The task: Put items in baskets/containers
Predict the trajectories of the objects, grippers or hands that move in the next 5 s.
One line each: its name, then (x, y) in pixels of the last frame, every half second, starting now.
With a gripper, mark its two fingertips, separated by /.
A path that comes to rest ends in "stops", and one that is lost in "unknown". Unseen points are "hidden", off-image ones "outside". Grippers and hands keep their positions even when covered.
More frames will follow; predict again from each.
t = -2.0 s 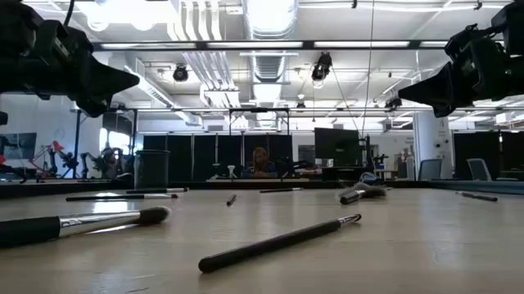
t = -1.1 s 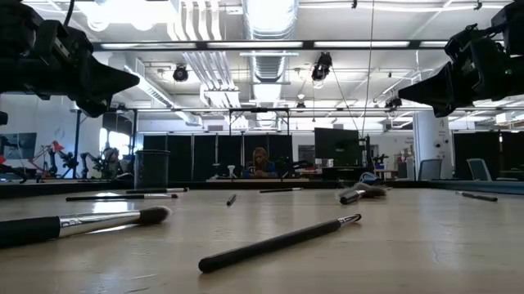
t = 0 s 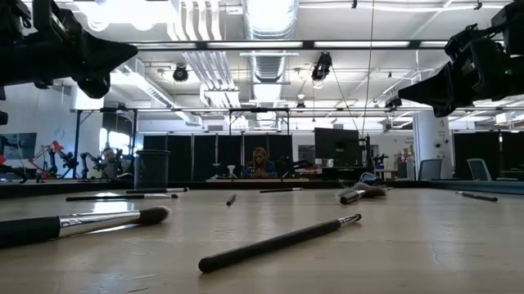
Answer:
small black makeup brush: (157, 191) (157, 191) (157, 191) (157, 191) (157, 191) (157, 191) (157, 191) (157, 191) (157, 191) (158, 191) (164, 179)
robot's left gripper: (140, 61)/(140, 61) (148, 68)/(148, 68) (181, 93)/(181, 93) (198, 134)/(198, 134) (184, 173)/(188, 173) (182, 181)/(188, 181) (186, 168)/(191, 168) (189, 171)/(193, 171) (184, 184)/(188, 185) (181, 193)/(185, 194) (186, 184)/(186, 184)

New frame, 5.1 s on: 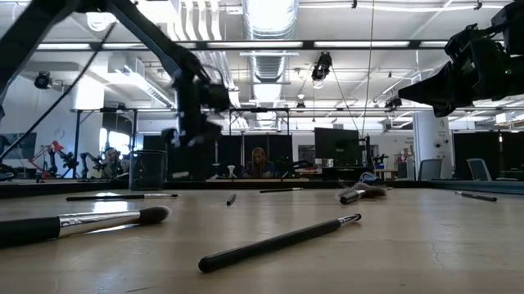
small black makeup brush: (165, 176) (176, 131) (161, 124) (143, 147) (144, 158) (146, 166) stops
robot's left gripper: (190, 172)/(190, 172) (196, 107)/(196, 107) (165, 92)/(165, 92) (147, 126)/(147, 126) (152, 132)/(154, 131) (178, 106)/(181, 104) (204, 90)/(204, 90) (210, 110)/(210, 110) (212, 113)/(212, 113) (213, 107)/(213, 107) (212, 108)/(212, 108)
robot's right gripper: (399, 95)/(399, 95) (399, 95)/(399, 95) (399, 95)/(399, 95) (399, 95)/(399, 95) (399, 95)/(399, 95) (399, 95)/(399, 95) (399, 95)/(399, 95) (398, 84)/(398, 84) (397, 57)/(397, 57) (389, 120)/(389, 120) (387, 163)/(390, 164)

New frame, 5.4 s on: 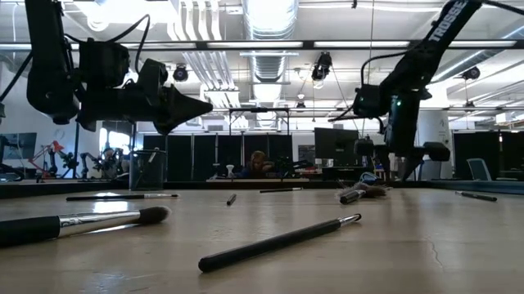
thin black makeup brush: (373, 189) (373, 189) (382, 189) (386, 189) (337, 143) (305, 84) (300, 72) (297, 65) (271, 64) (239, 64) (206, 87)
robot's left gripper: (212, 109)/(212, 109) (212, 111)/(212, 111) (212, 111)/(212, 111) (215, 113)/(215, 113) (222, 100)/(222, 100) (259, 53)/(258, 49) (276, 42)/(276, 30) (283, 43)/(285, 32) (284, 35)/(284, 34) (258, 35)/(258, 34) (185, 66)/(185, 66)
robot's right gripper: (388, 185)/(399, 186) (379, 189)/(385, 189) (375, 193)/(378, 193) (373, 190)/(374, 190) (320, 128)/(320, 128) (292, 66)/(292, 66) (287, 54)/(288, 54) (286, 46)/(286, 46) (285, 44)/(286, 45) (286, 47)/(289, 53) (290, 66)/(291, 67)

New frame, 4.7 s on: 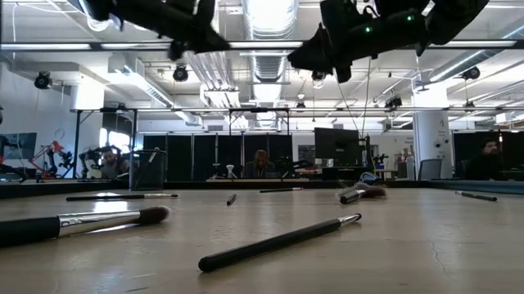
thin black makeup brush: (226, 64) (193, 103) (160, 143) (150, 161) (147, 169) stops
long brush with silver ferrule: (122, 197) (122, 197) (122, 197) (122, 197) (122, 197) (122, 197) (122, 197) (121, 197) (131, 180) (157, 137) (178, 103)
robot's left gripper: (229, 49)/(229, 49) (174, 87)/(174, 87) (168, 126)/(168, 126) (151, 141)/(154, 142) (170, 109)/(172, 108) (193, 126)/(193, 126) (172, 178)/(177, 177) (168, 195)/(174, 196) (168, 194)/(169, 194) (186, 119)/(186, 119) (195, 76)/(195, 76)
robot's right gripper: (288, 60)/(290, 65) (291, 69)/(291, 69) (293, 73)/(293, 73) (293, 73)/(293, 73) (298, 84)/(298, 84) (317, 87)/(317, 87) (322, 90)/(322, 90) stops

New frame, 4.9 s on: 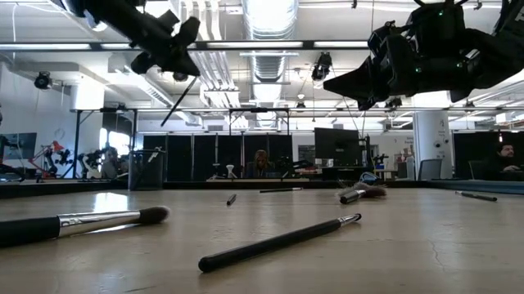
long brush with silver ferrule: (180, 99) (167, 122) (155, 146) (151, 154) (150, 159) (148, 162) stops
fluffy fan makeup brush: (359, 194) (359, 194) (359, 194) (359, 194) (359, 194) (359, 194) (359, 194) (361, 193) (363, 193) (342, 169) (287, 111)
robot's left gripper: (198, 74)/(198, 74) (175, 91)/(175, 91) (166, 125)/(166, 125) (164, 133)/(164, 133) (164, 118)/(165, 117) (160, 131)/(160, 131) (198, 115)/(198, 115) (196, 125)/(196, 125) (188, 135)/(188, 135) (183, 136)/(183, 128) (196, 103)/(197, 89)
robot's right gripper: (323, 86)/(323, 86) (323, 86)/(322, 86) (323, 86)/(322, 86) (322, 83)/(322, 83) (316, 67)/(316, 67) (315, 71)/(315, 71) (346, 135)/(345, 136) (361, 175)/(349, 174) (379, 204)/(366, 204) (349, 185)/(349, 185) (269, 110)/(269, 109)

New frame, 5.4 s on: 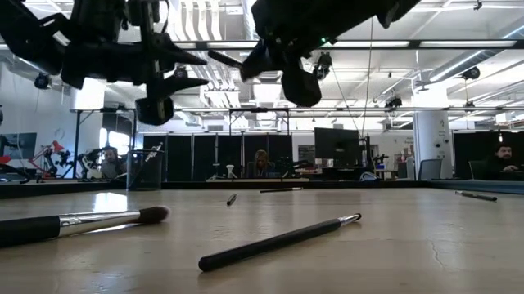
fluffy fan makeup brush: (243, 65) (230, 64) (216, 83) (181, 111) (151, 124) (146, 153) (150, 159) stops
robot's left gripper: (208, 80)/(207, 65) (243, 78)/(244, 62) (231, 88)/(232, 85) (190, 115)/(192, 114) (156, 120)/(158, 120) (153, 145)/(156, 145) (145, 141)/(156, 143) (161, 127)/(166, 125) (170, 134)/(170, 134) (170, 130)/(170, 130) (195, 149)/(195, 149)
robot's right gripper: (245, 70)/(244, 69) (237, 64)/(237, 64) (245, 61)/(245, 54) (272, 94)/(272, 93) (276, 99)/(276, 99) (276, 98)/(276, 98) (277, 100)/(277, 100) (299, 109)/(299, 109) (319, 127)/(319, 127) (377, 219)/(358, 218) (376, 228)/(367, 226)

